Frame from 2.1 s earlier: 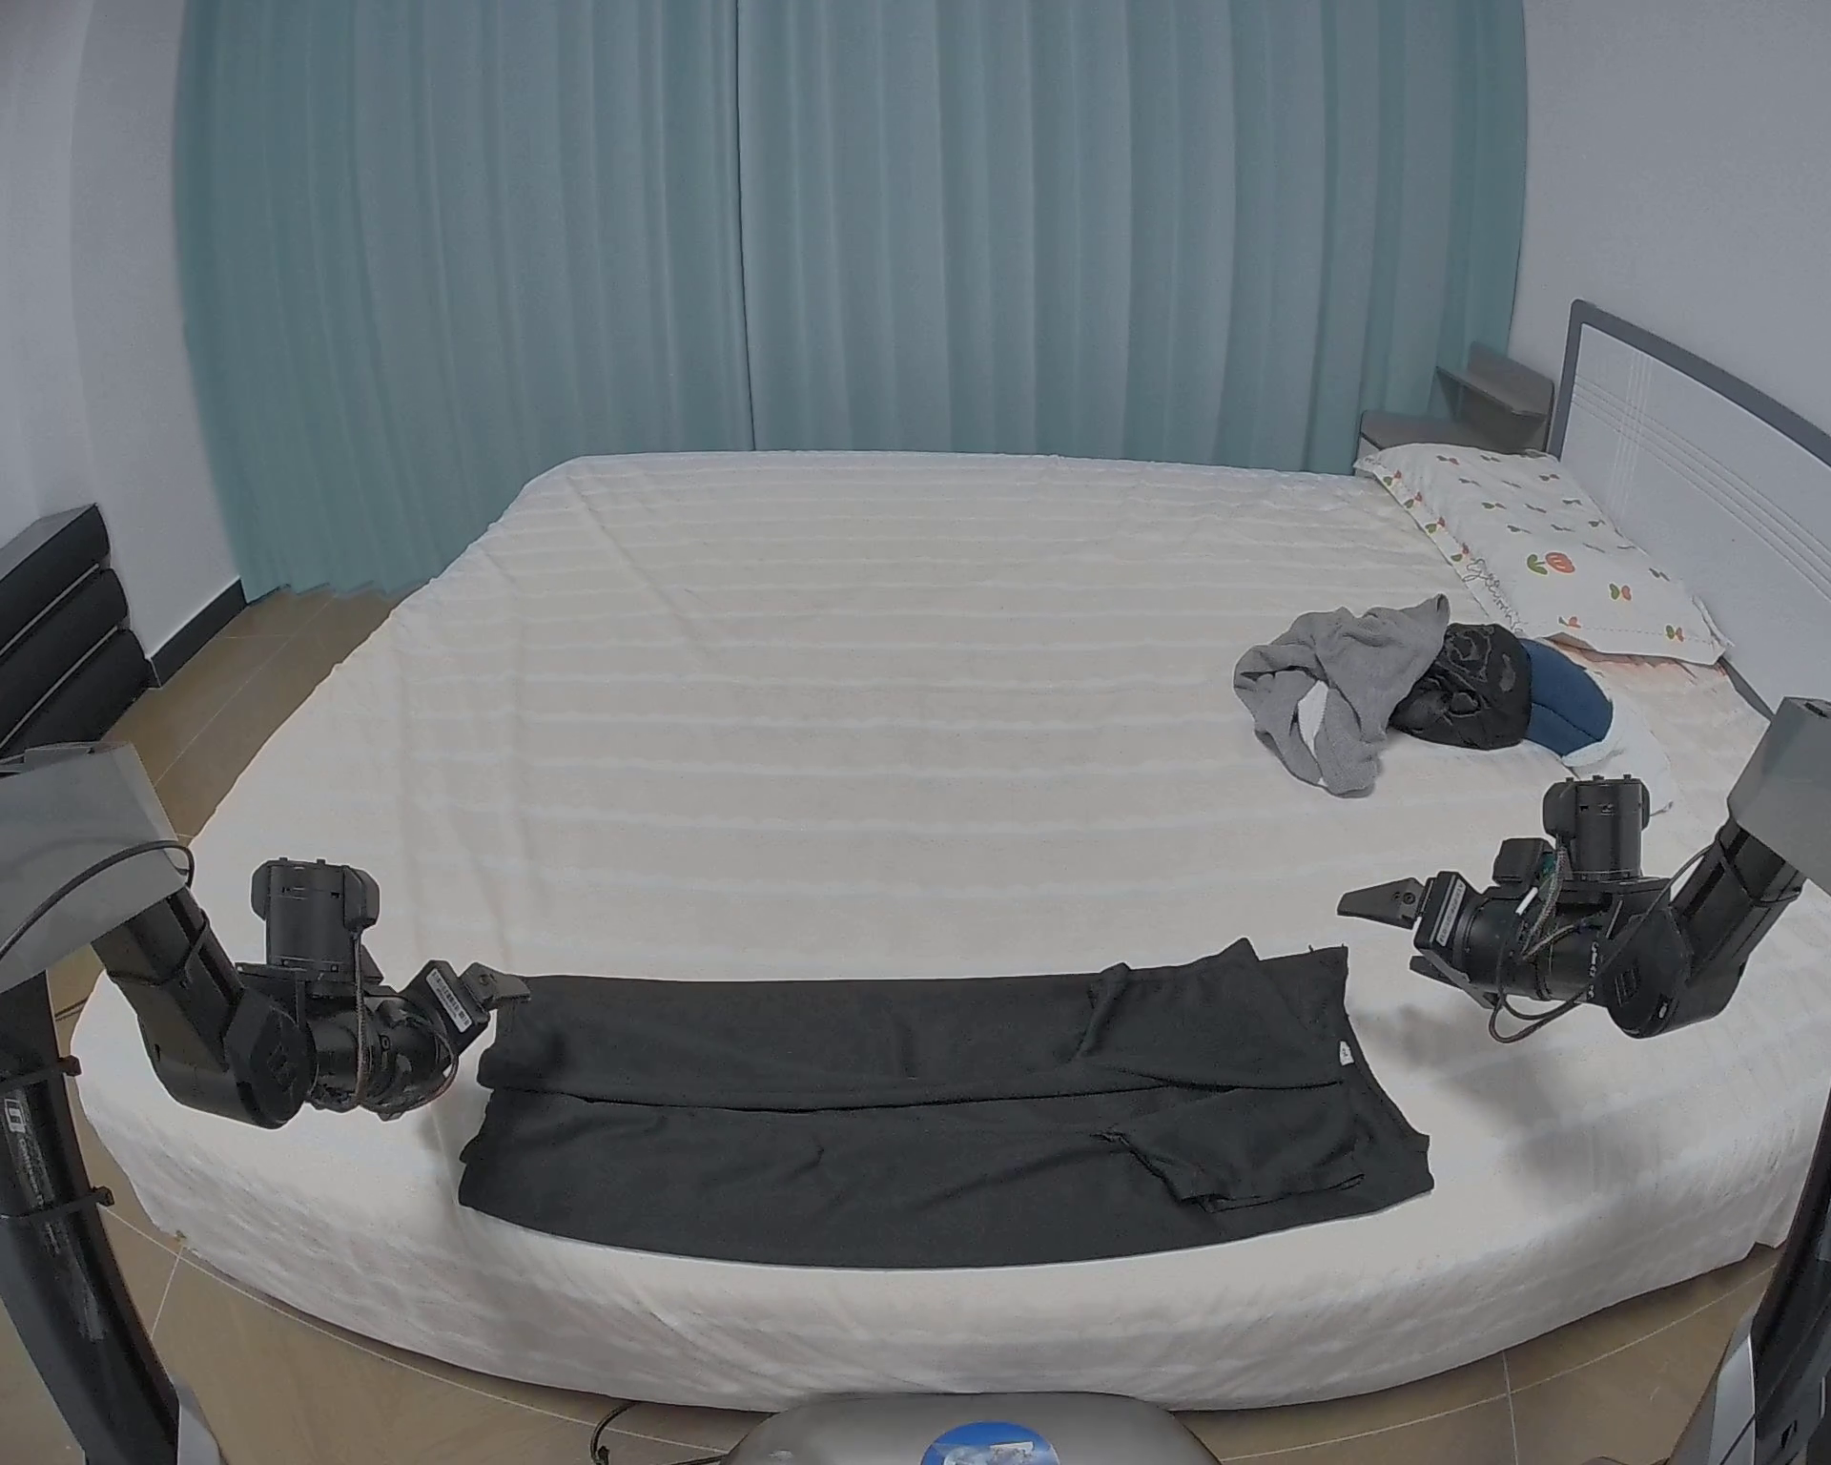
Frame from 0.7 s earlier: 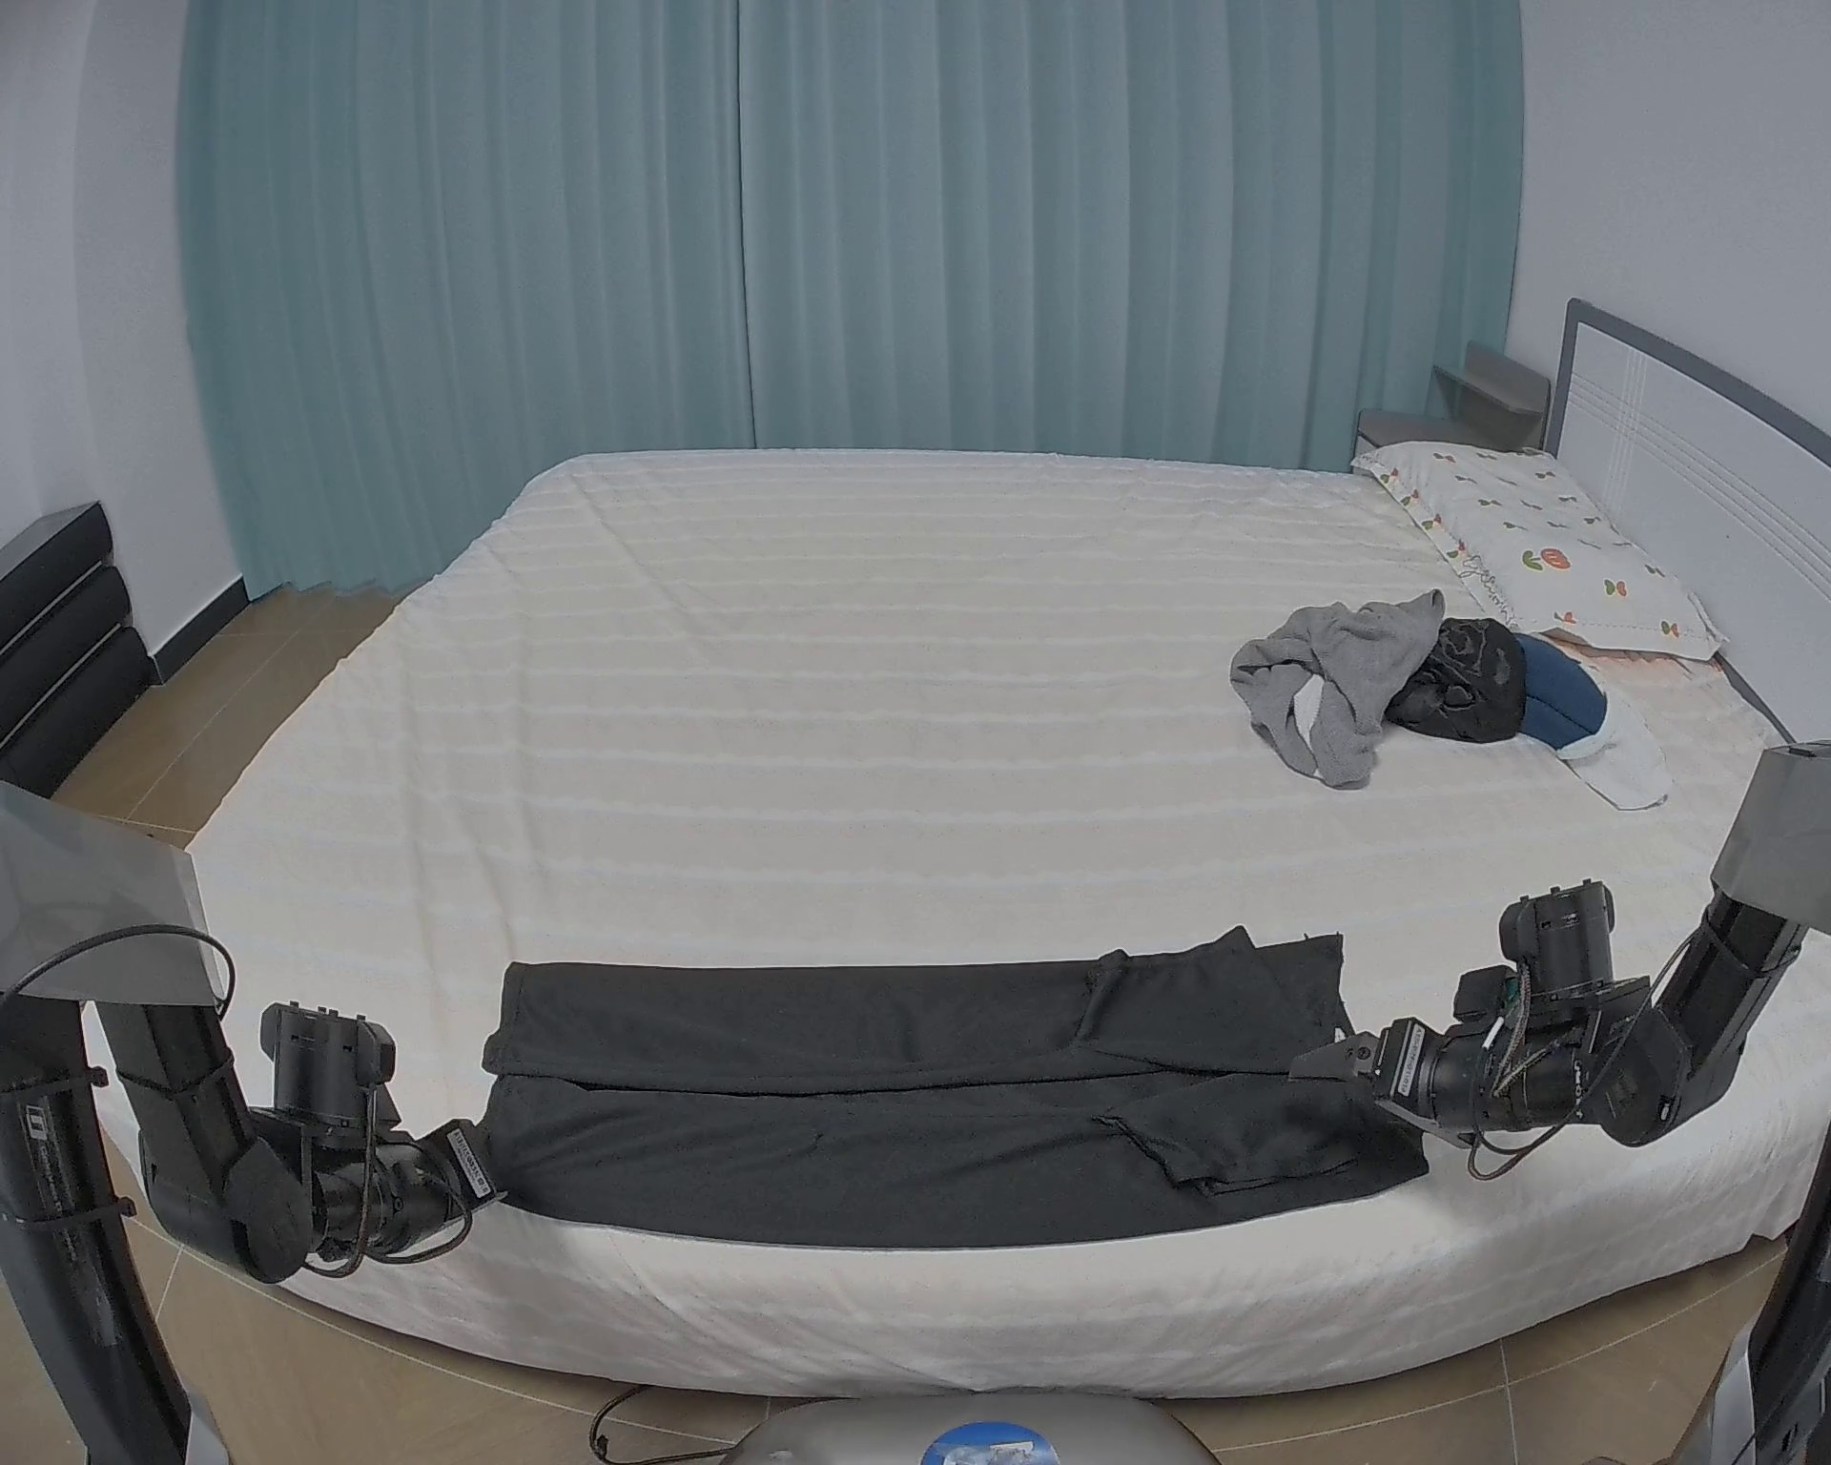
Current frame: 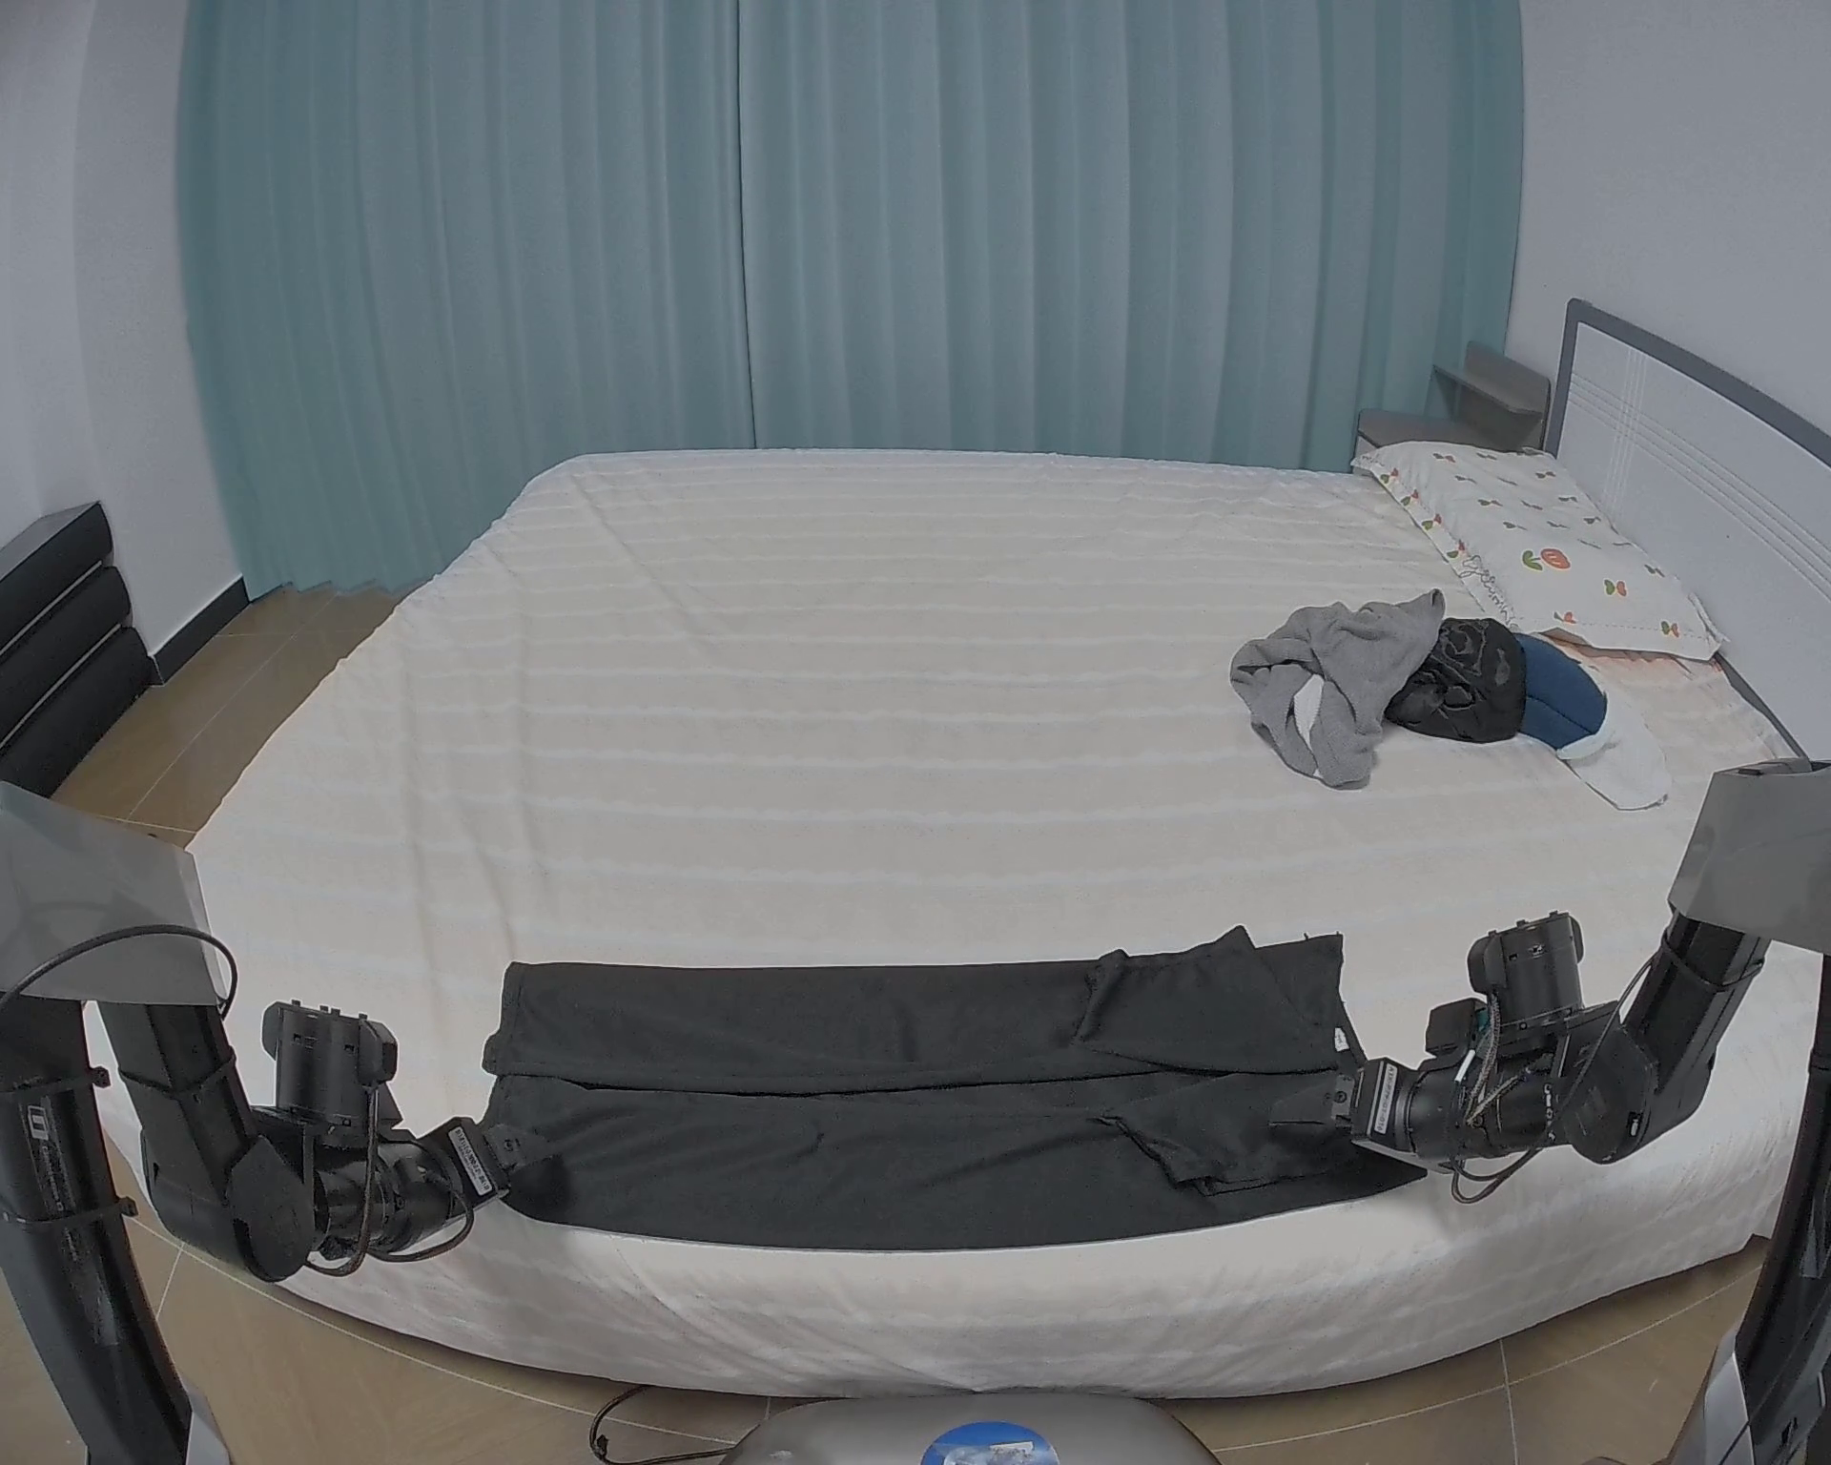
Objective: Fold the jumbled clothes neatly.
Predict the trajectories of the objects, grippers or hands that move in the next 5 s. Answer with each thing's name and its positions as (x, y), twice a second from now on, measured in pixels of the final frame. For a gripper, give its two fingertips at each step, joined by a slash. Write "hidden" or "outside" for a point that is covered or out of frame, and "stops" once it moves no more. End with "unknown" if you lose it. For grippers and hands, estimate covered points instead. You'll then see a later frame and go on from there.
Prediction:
black shirt: (950, 1096) (950, 1096) (950, 1096) (950, 1096) (950, 1096) (950, 1096) (950, 1096) (950, 1089) (945, 1060) (944, 1044) (901, 1041)
robot's left gripper: (446, 1204)/(542, 1151) (434, 1188)/(526, 1130) (421, 1163)/(508, 1102) (435, 1067)/(520, 999) (486, 1066)/(581, 1021) (495, 1089)/(591, 1045) (544, 1072)/(552, 1068) (542, 1061)/(549, 1057) (545, 1021)/(553, 1017) (562, 1005)/(569, 1000) (566, 976)/(574, 970)
robot's right gripper: (1279, 1101)/(1363, 1133) (1334, 1126)/(1339, 1128) (1323, 1127)/(1350, 1134) (1305, 1024)/(1381, 1076) (1301, 1016)/(1376, 1072) (1298, 1024)/(1374, 1080) (1300, 1024)/(1376, 1080) (1301, 1023)/(1376, 1079) (1302, 1015)/(1377, 1071) (1311, 979)/(1379, 1045) (1315, 950)/(1378, 1025)

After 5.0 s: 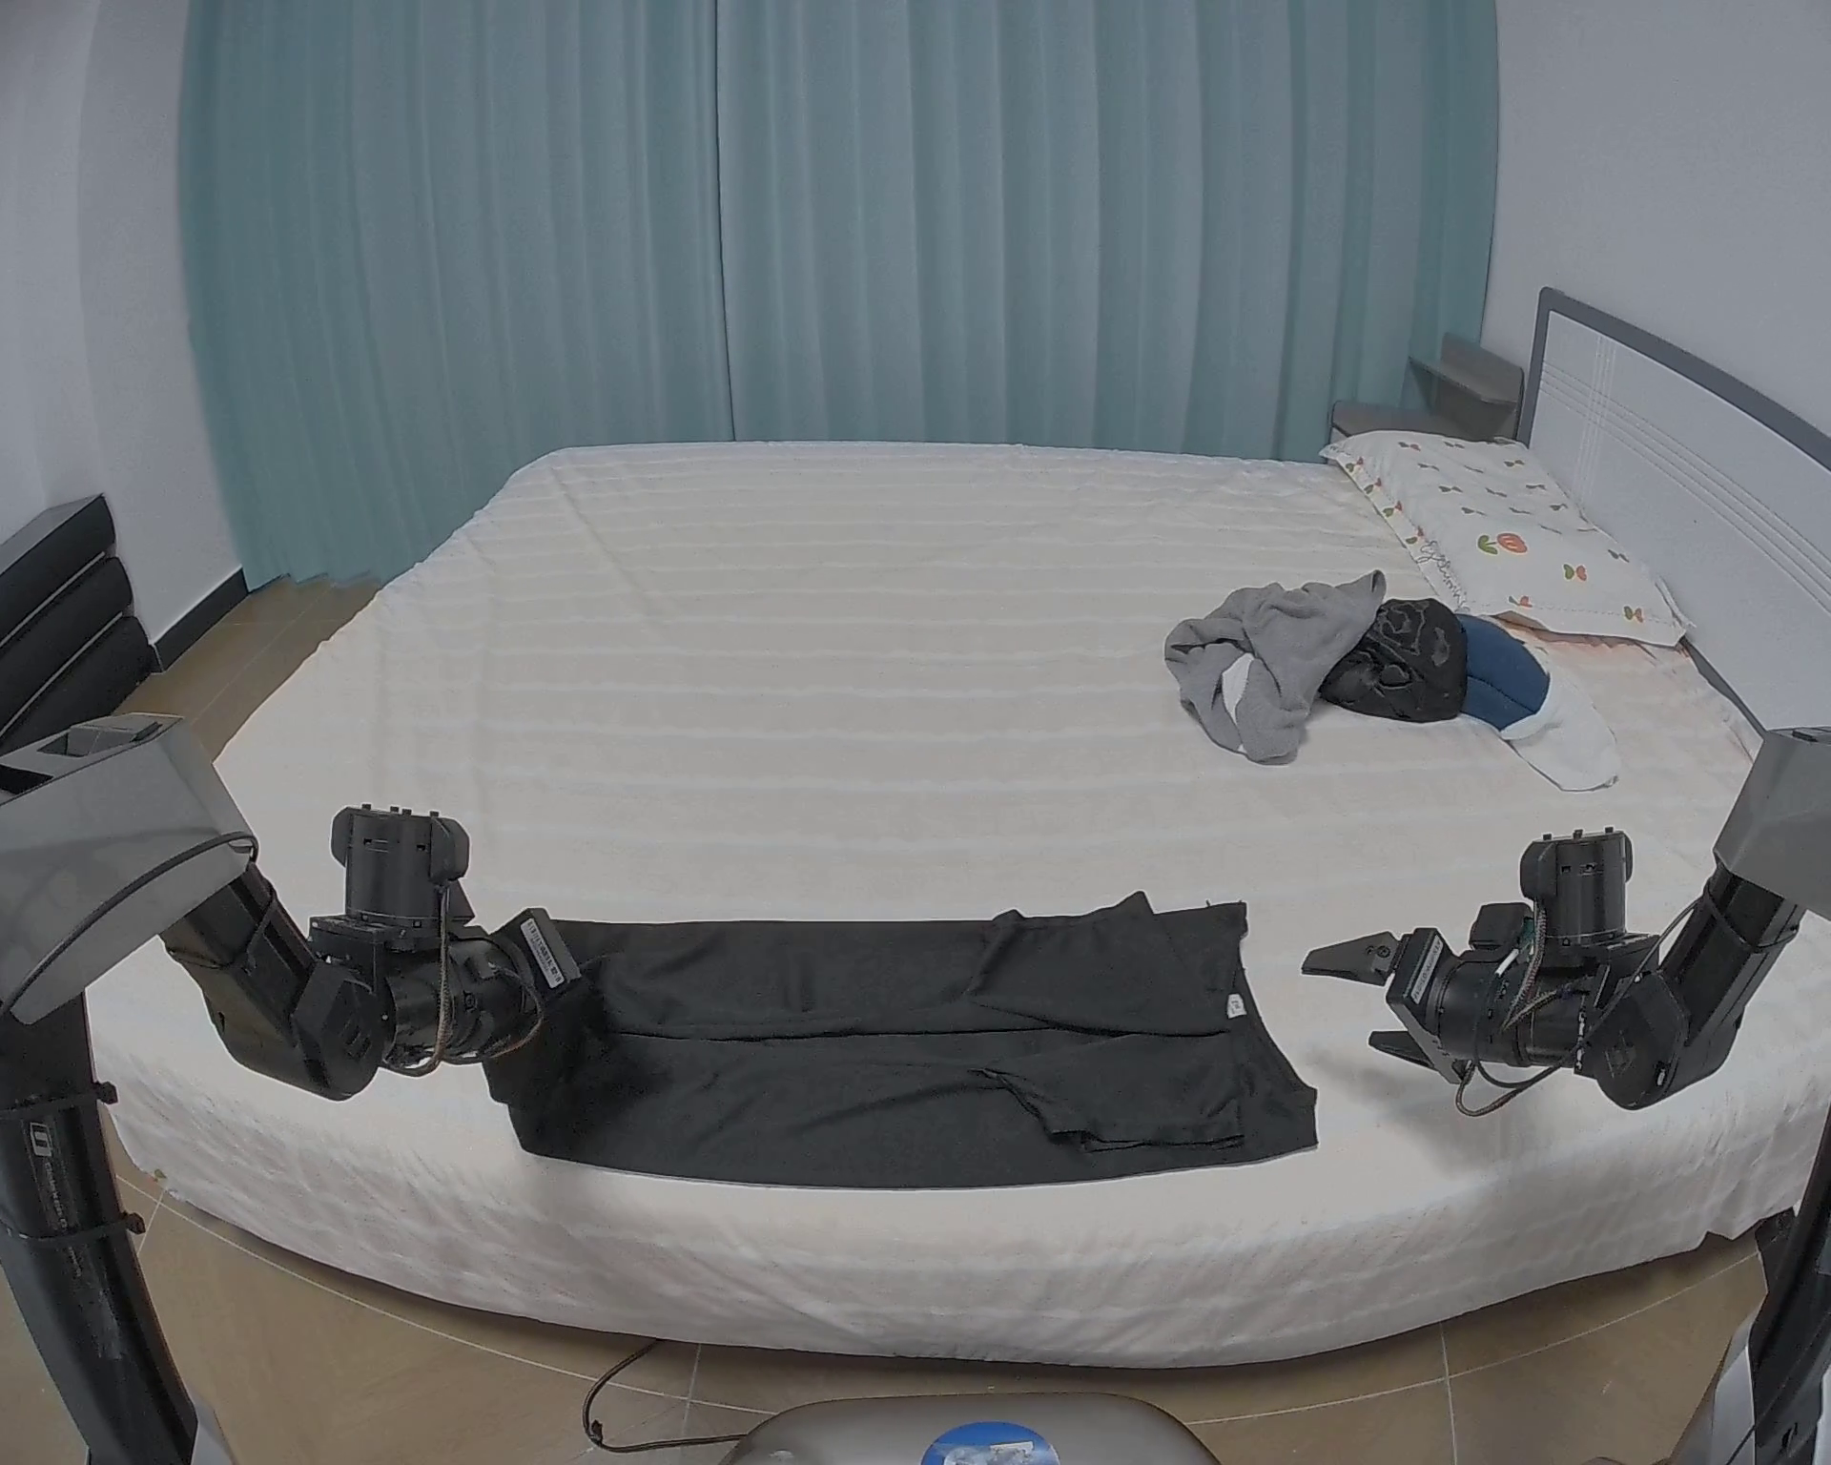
black shirt: (901, 1041) (853, 1044) (795, 1050) (738, 1056) (718, 1060) (721, 1061) (767, 1064) (875, 1069) (961, 1074) stops
robot's left gripper: (566, 976)/(574, 970) (641, 954)/(650, 949) (724, 930)/(734, 925) (787, 957)/(837, 938) (756, 1006)/(887, 955) (683, 1078)/(791, 998) (600, 1065)/(684, 965) (586, 1071)/(664, 969) stops
robot's right gripper: (1315, 950)/(1378, 1025) (1314, 954)/(1377, 1028) (1312, 957)/(1376, 1031) (1310, 960)/(1374, 1034) (1308, 967)/(1372, 1040) (1304, 975)/(1369, 1047) (1252, 996)/(1325, 1063) (1191, 978)/(1275, 1024) (1153, 1012)/(1237, 1043) (1149, 1077)/(1213, 1084) (1224, 1111)/(1229, 1111)

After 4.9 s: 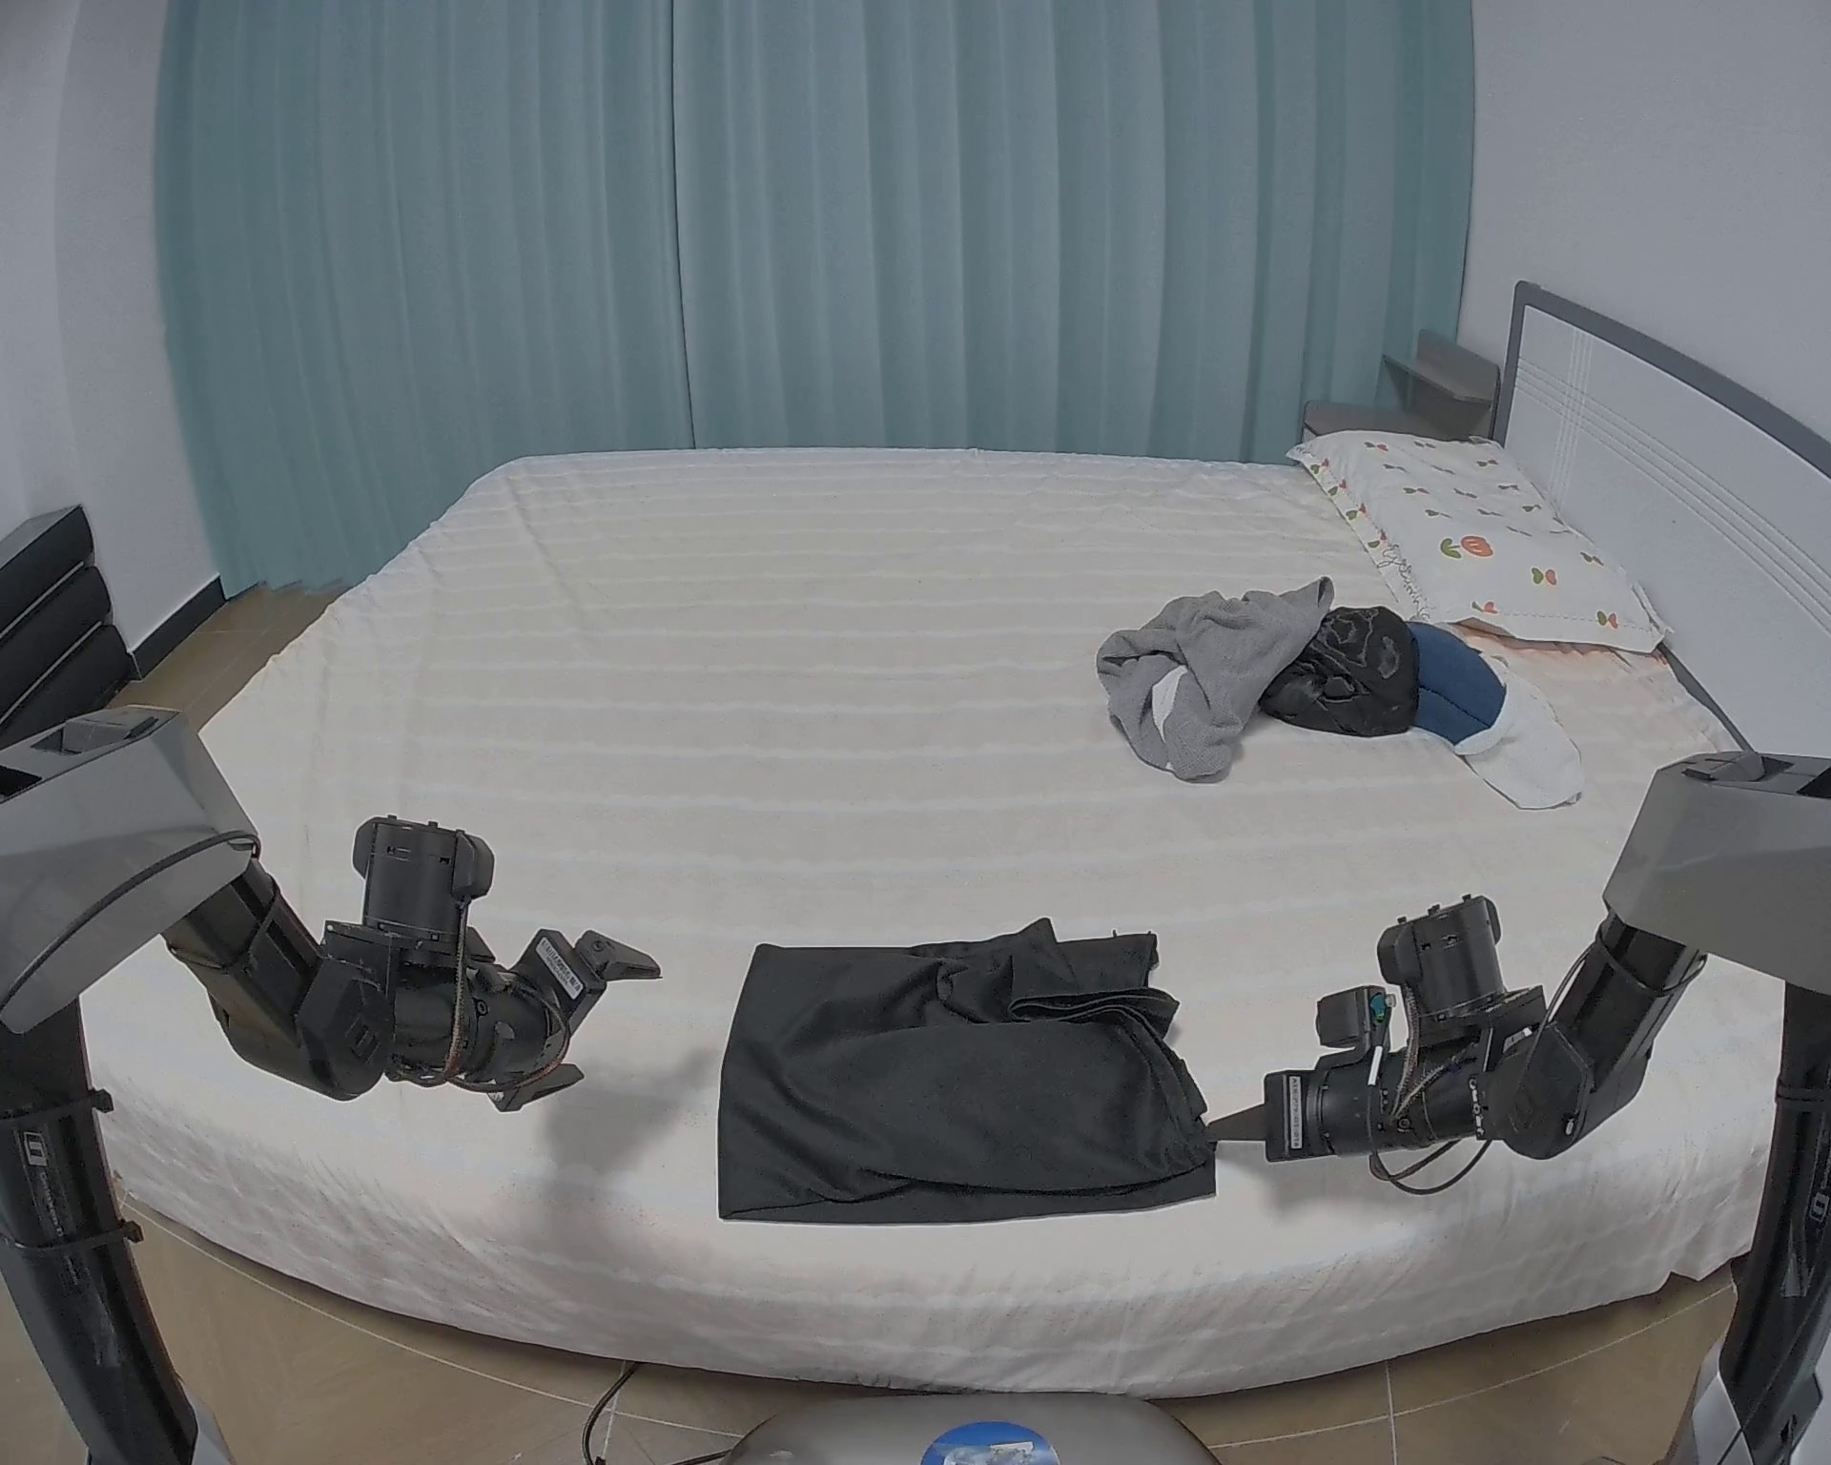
black shirt: (961, 1076) (962, 1083) (964, 1118) stops
robot's right gripper: (1213, 1115)/(1218, 1115) (1198, 1096)/(1261, 1096) (1139, 964)/(1230, 997) (997, 970)/(1101, 1001) (961, 1016)/(1067, 1048) (971, 992)/(1076, 1026) (1085, 905)/(1184, 948) (1040, 931)/(1133, 968) (1068, 963)/(1099, 975) (1131, 953)/(1136, 955) (1175, 961)/(1180, 963)

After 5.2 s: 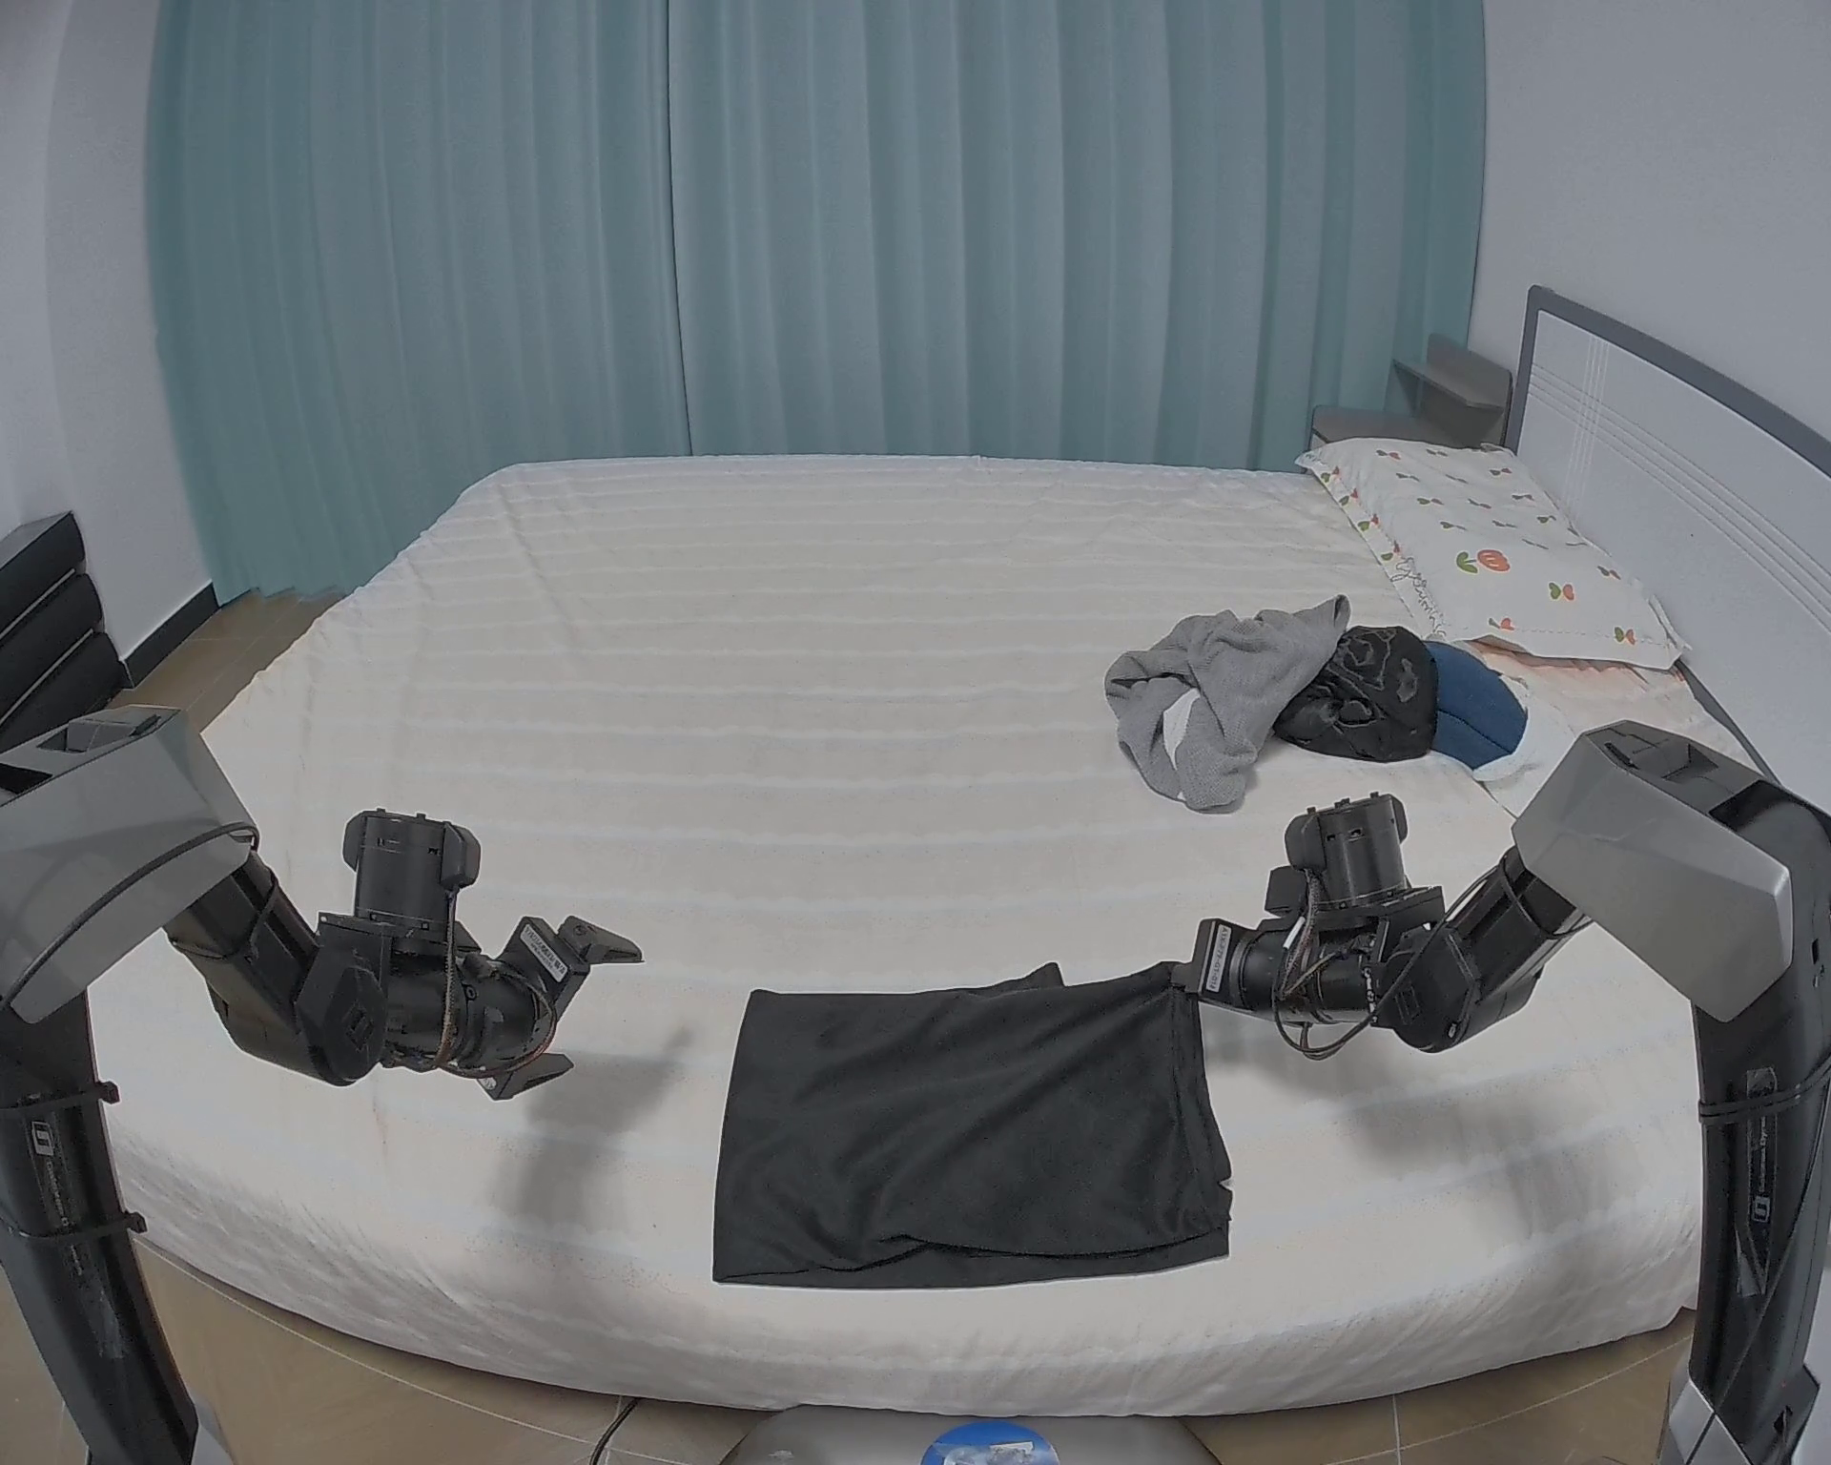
black shirt: (970, 1127) (973, 1127) (972, 1114) (971, 1050) (970, 1019) stops
robot's right gripper: (1182, 962)/(1187, 963) (1155, 962)/(1224, 982) (1129, 1044)/(1227, 1063) (1116, 1028)/(1210, 1062) (1125, 997)/(1212, 1042) (1125, 1008)/(1207, 1050) (1178, 1035)/(1183, 1037) (1205, 1058)/(1210, 1059) (1215, 1082)/(1220, 1083) (1167, 989)/(1257, 1025) (1119, 866)/(1195, 929)

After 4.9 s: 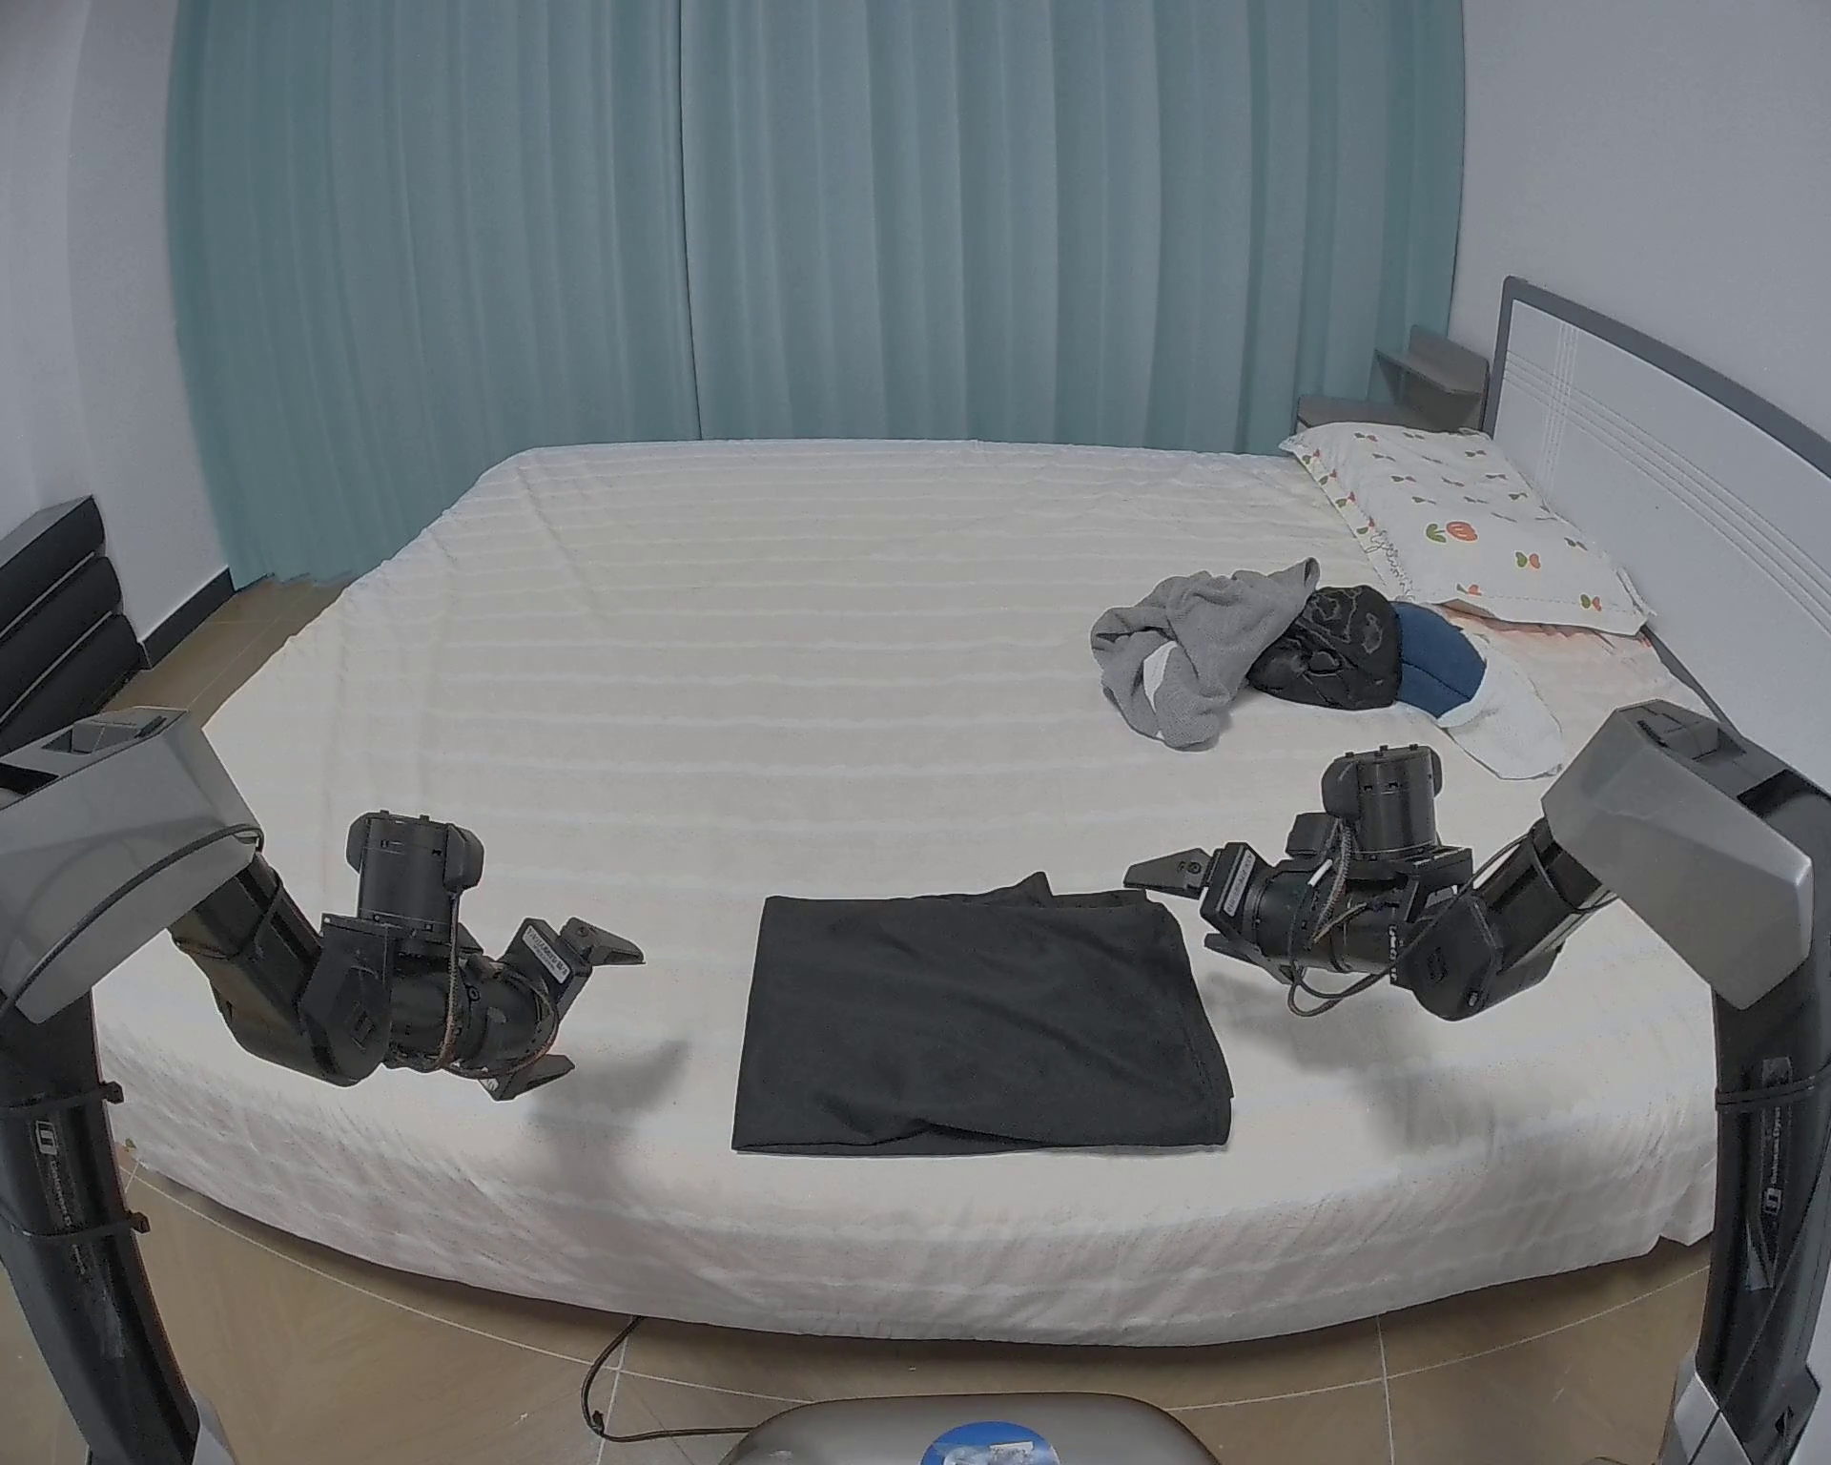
robot's right gripper: (1134, 865)/(1210, 927) (1118, 854)/(1192, 915) (1135, 869)/(1187, 915) (1180, 872)/(1184, 875) (1178, 873)/(1197, 892) (1190, 952)/(1261, 1017) (1170, 1033)/(1242, 1088) (1203, 1078)/(1210, 1083) (1232, 1097)/(1236, 1099) (1238, 1106)/(1243, 1110) (1248, 1011)/(1310, 1080)

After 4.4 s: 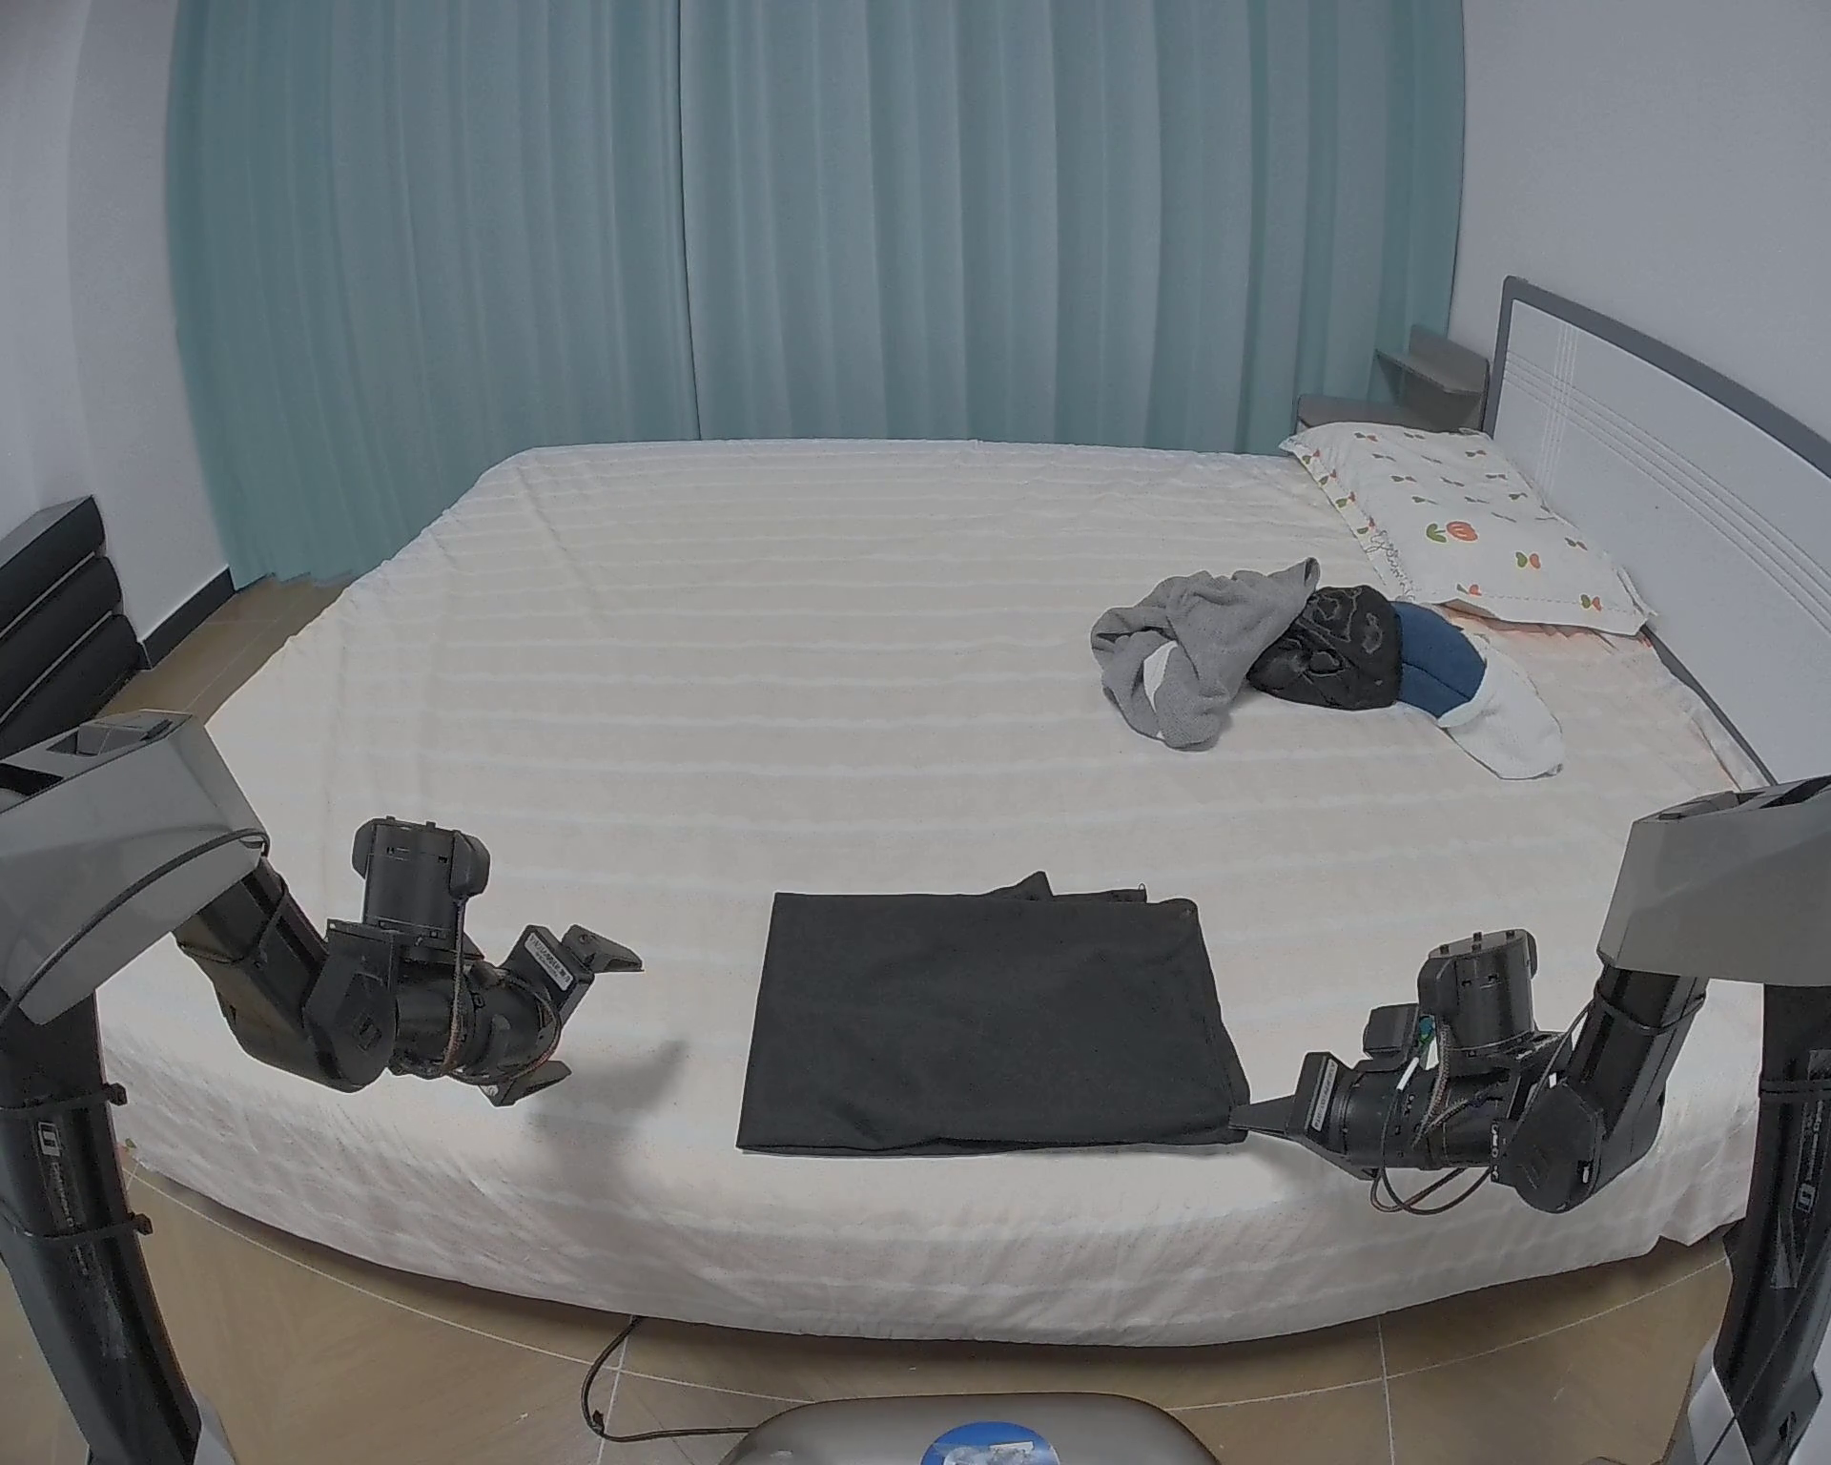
black shirt: (990, 1022) (991, 1043) (993, 1064) (938, 1067) (910, 1082) stops
robot's left gripper: (567, 1067)/(635, 966) (565, 1065)/(632, 962) (570, 1069)/(638, 965) (581, 1075)/(650, 971) (588, 1036)/(671, 958) (645, 1051)/(730, 1015) (653, 1050)/(742, 1016) (682, 1048)/(715, 1036) (687, 1031)/(693, 1028) (679, 1040)/(686, 1037) (669, 1032)/(676, 1029)
robot's right gripper: (1237, 1103)/(1242, 1106) (1234, 1035)/(1302, 1094) (1257, 986)/(1316, 1058) (1255, 992)/(1314, 1064) (1244, 984)/(1295, 1067) (1236, 987)/(1287, 1070) stops

